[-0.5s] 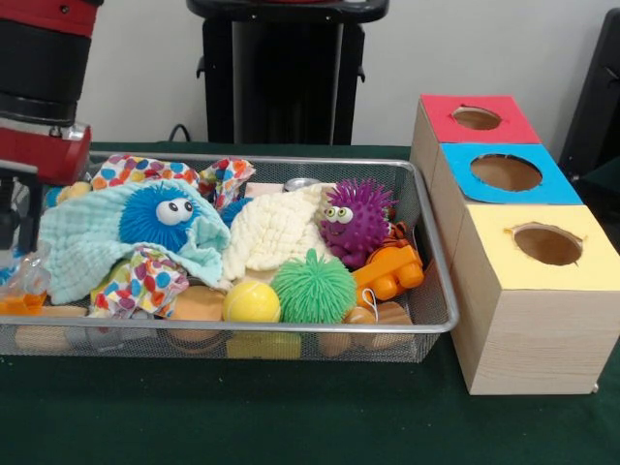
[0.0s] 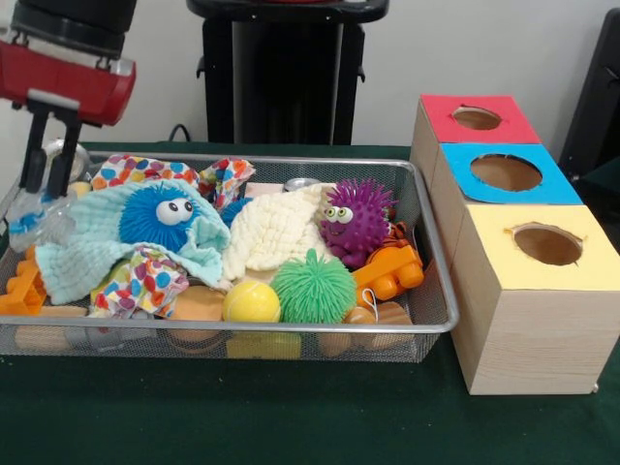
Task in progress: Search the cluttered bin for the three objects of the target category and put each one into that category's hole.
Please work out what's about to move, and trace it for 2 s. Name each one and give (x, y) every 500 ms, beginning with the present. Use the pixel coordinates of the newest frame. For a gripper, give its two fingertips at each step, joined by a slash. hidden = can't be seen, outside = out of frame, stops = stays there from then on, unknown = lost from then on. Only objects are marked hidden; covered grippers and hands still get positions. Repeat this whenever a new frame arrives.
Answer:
crumpled clear plastic bottle: (41, 219) (54, 180) (55, 176) (96, 187) (163, 197)
gripper: (35, 194)/(33, 193) (50, 152)/(49, 151) (42, 145)/(40, 144) (92, 159)/(91, 159) (162, 170)/(161, 169)

